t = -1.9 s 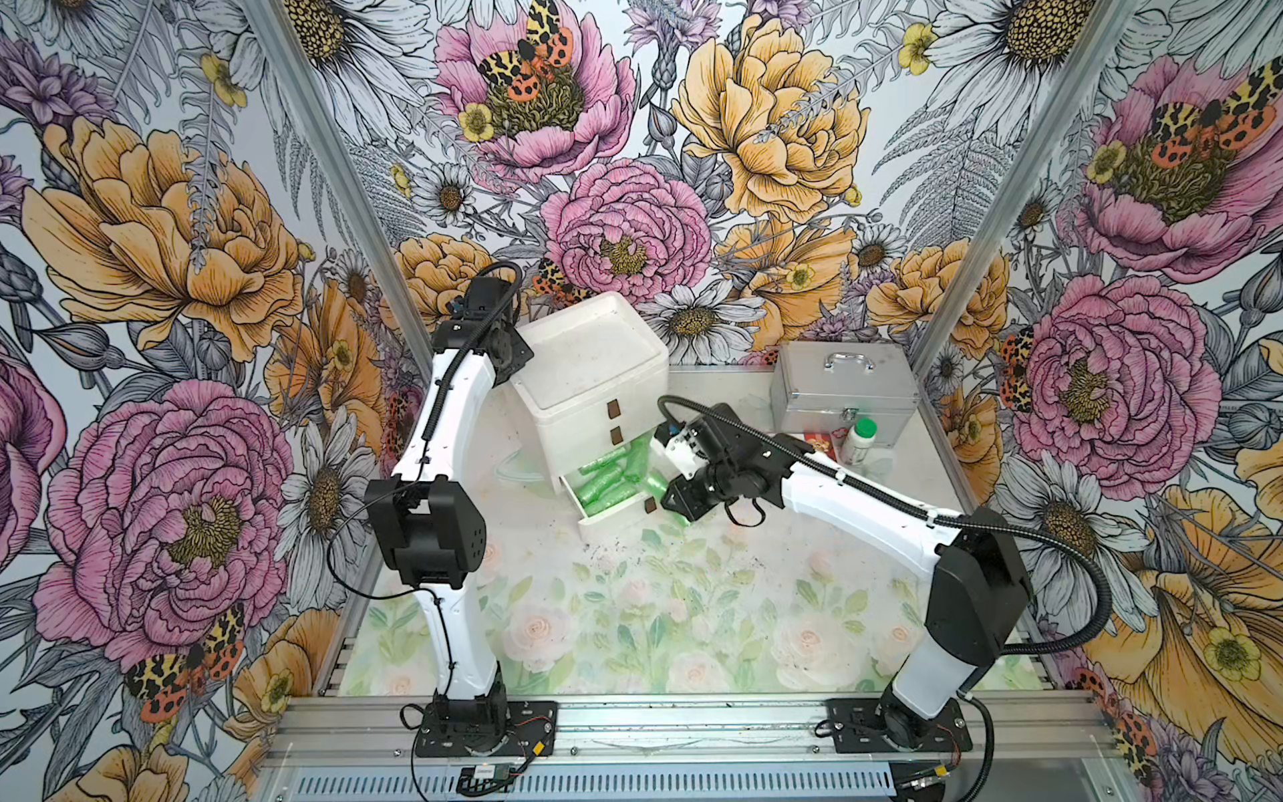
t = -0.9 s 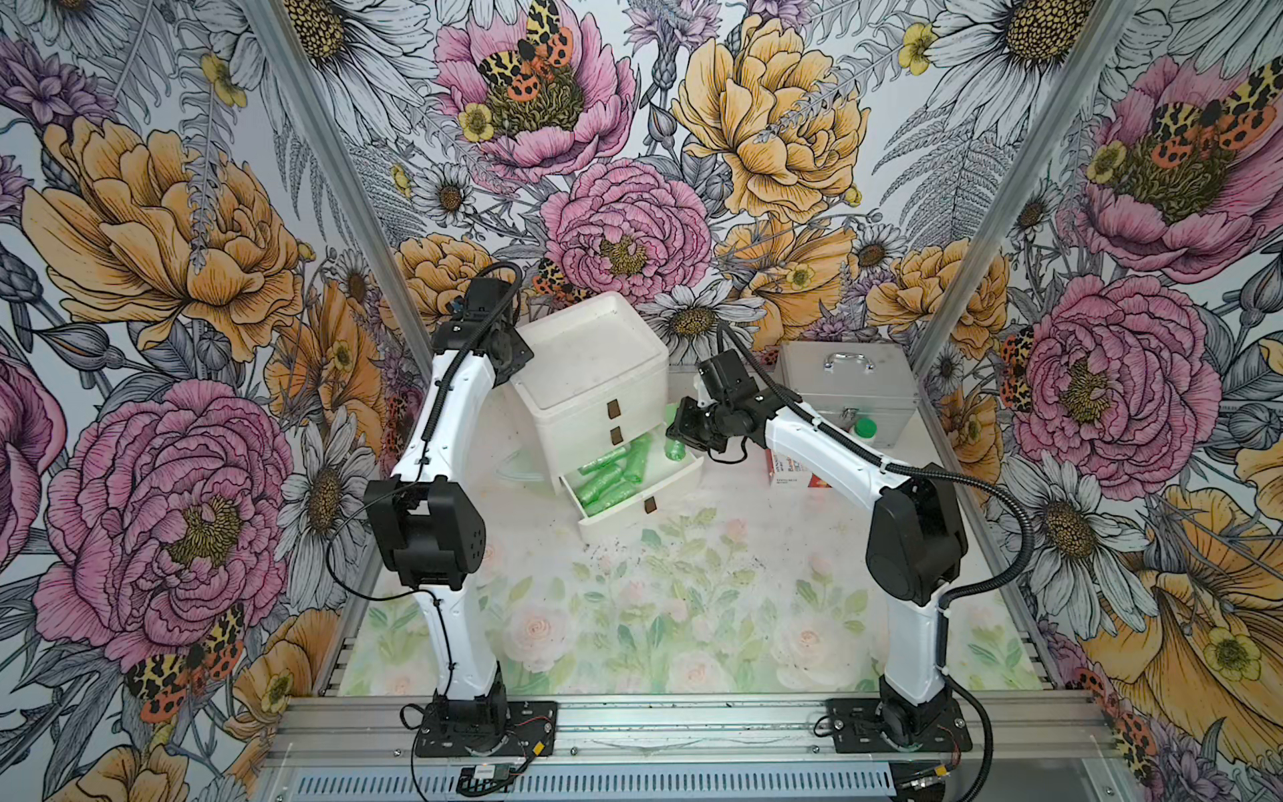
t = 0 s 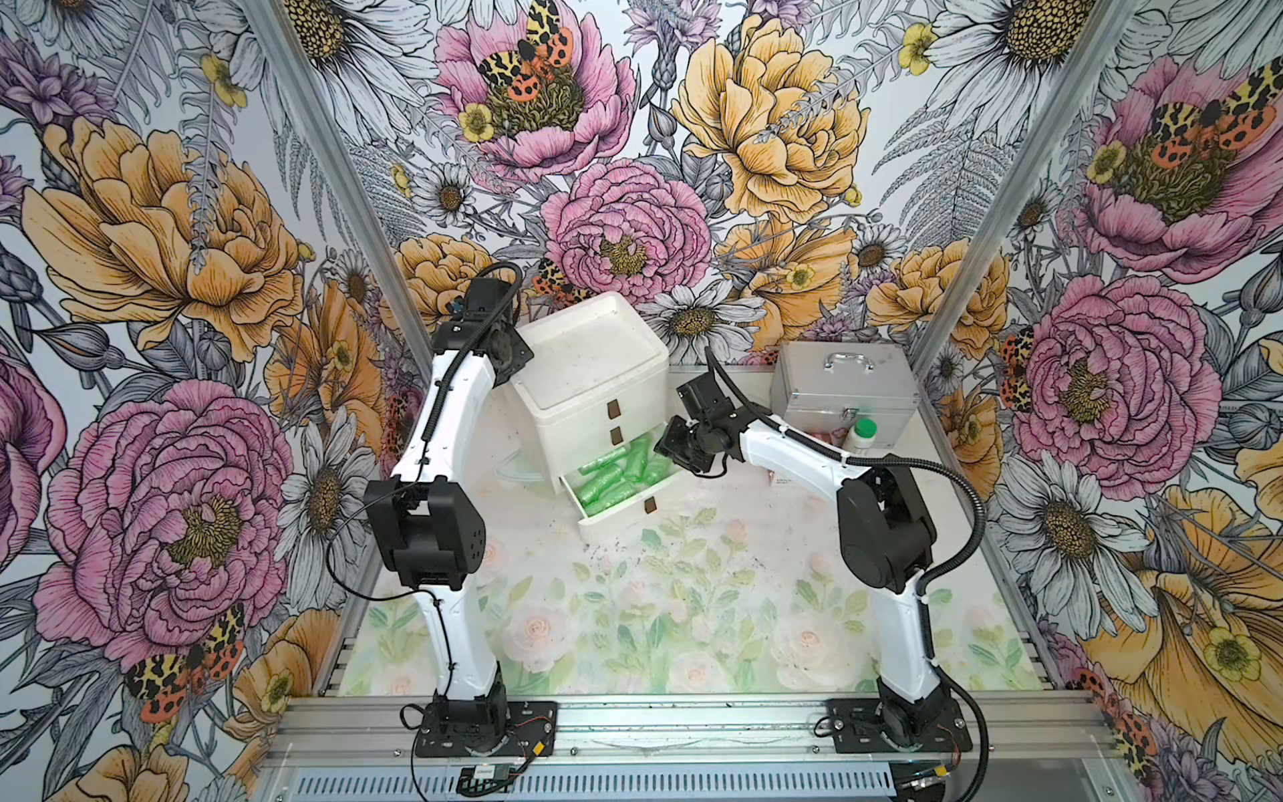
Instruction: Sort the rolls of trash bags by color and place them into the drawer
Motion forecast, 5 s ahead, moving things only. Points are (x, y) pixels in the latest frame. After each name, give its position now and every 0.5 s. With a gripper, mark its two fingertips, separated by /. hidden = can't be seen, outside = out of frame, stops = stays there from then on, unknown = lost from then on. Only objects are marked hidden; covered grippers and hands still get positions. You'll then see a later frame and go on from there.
white drawer with brown handle: (623, 471) (623, 471) (623, 471) (617, 460) (614, 453) (613, 451) (613, 451) (609, 446) (605, 439) stops
robot's right gripper: (657, 448)/(674, 458) (680, 464)/(680, 465) (696, 501)/(697, 501) (660, 480)/(660, 480) (635, 454)/(636, 455) (641, 450)/(642, 451) (676, 477)/(676, 477) (651, 465)/(651, 465) (637, 458)/(638, 458) (629, 449)/(629, 450) (627, 447)/(630, 450)

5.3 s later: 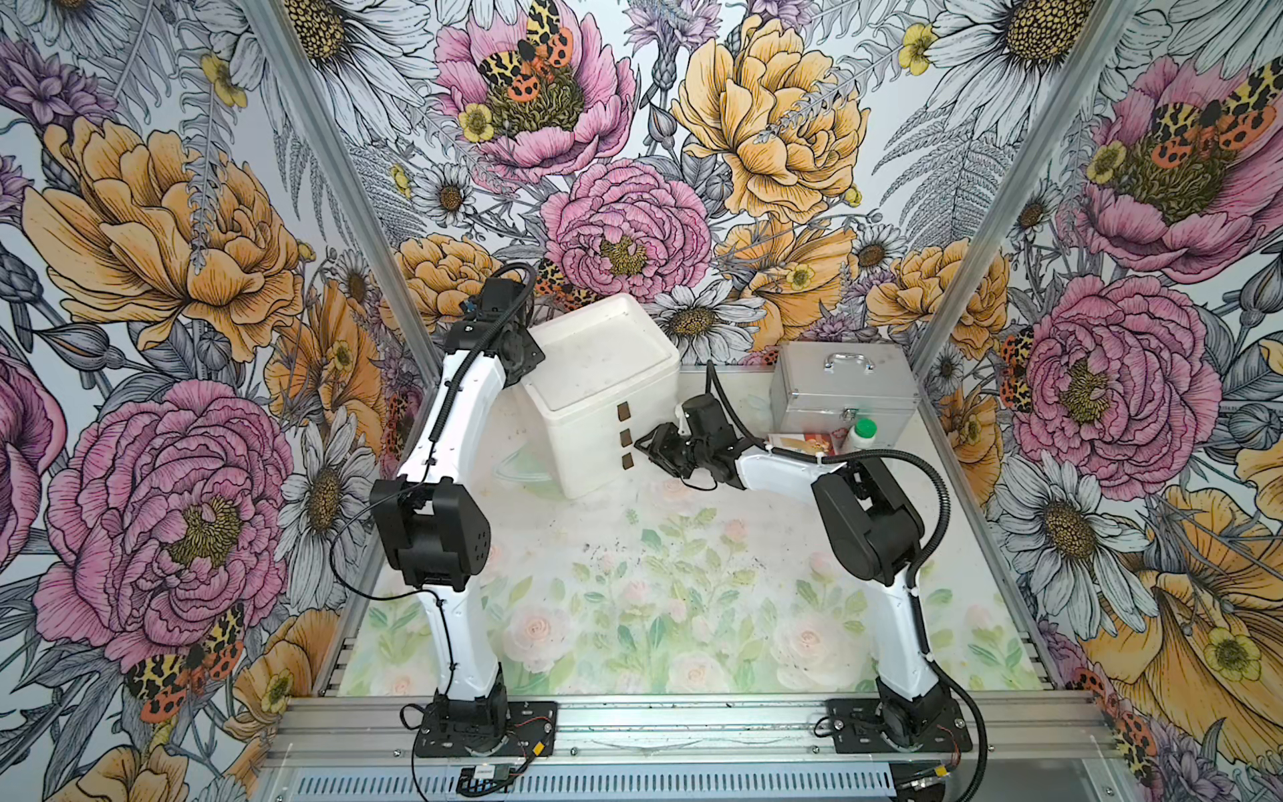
robot's left gripper: (511, 367)/(519, 362) (507, 362)/(548, 327) (392, 379)/(444, 335) (429, 457)/(486, 436) (470, 483)/(522, 475) (485, 470)/(536, 466) stops
robot's right gripper: (636, 444)/(649, 455) (655, 418)/(691, 434) (760, 411)/(808, 421) (828, 458)/(886, 459) (858, 479)/(915, 489) (848, 476)/(901, 485) (829, 464)/(880, 466) stops

